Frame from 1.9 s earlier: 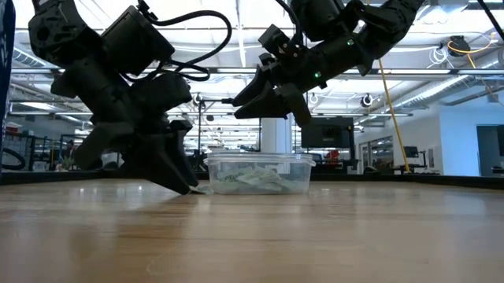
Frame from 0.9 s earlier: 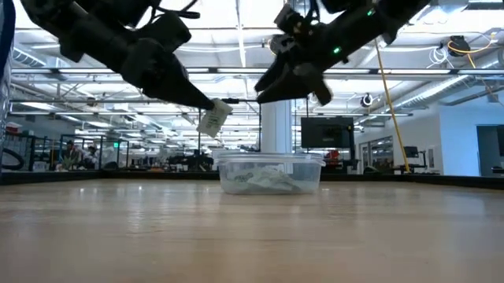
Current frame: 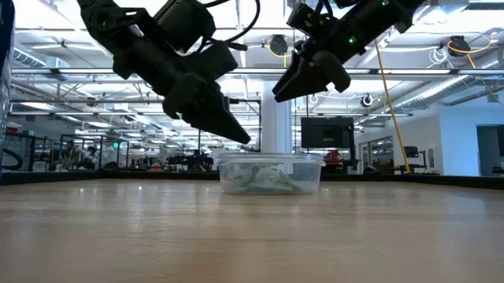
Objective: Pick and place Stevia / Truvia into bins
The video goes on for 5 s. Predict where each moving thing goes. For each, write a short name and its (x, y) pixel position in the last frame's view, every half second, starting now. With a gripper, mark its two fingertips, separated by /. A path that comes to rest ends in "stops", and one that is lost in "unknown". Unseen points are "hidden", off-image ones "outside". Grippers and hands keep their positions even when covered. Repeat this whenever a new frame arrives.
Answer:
robot's left gripper: (249, 139)/(248, 139) (183, 83)/(182, 88) (101, 46)/(98, 40) (116, 25)/(107, 13) (127, 55)/(120, 44) (128, 59)/(120, 49) (127, 56)/(118, 47) (128, 50)/(119, 41) stops
robot's right gripper: (280, 97)/(278, 91) (317, 67)/(320, 57) (356, 42)/(358, 45) (357, 13)/(355, 24) (373, 38)/(367, 50) (375, 55)/(371, 67) (376, 58)/(371, 68) (394, 44)/(385, 57) (397, 47)/(387, 57) stops

